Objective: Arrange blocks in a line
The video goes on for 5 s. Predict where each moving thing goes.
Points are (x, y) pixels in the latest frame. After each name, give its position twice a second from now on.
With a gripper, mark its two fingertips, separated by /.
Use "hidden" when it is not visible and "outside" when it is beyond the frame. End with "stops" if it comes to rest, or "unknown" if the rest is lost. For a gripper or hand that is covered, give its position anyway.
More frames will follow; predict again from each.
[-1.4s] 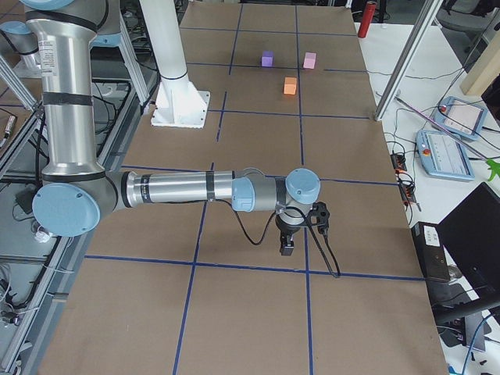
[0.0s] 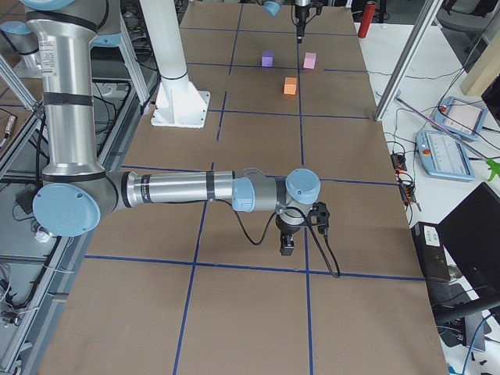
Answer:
orange block: (290, 86) (290, 86) (290, 85) (291, 84) (292, 83) (292, 79) (291, 69) (290, 60) stops
right gripper (far arm): (300, 44)/(300, 39) (298, 65)/(298, 60) (296, 79)/(296, 73) (294, 81)/(294, 76) (293, 84)/(293, 78) (292, 82)/(292, 76) (290, 72)/(290, 66) (289, 63)/(289, 57) (292, 58)/(292, 52) (297, 42)/(297, 37) (302, 21)/(302, 17)

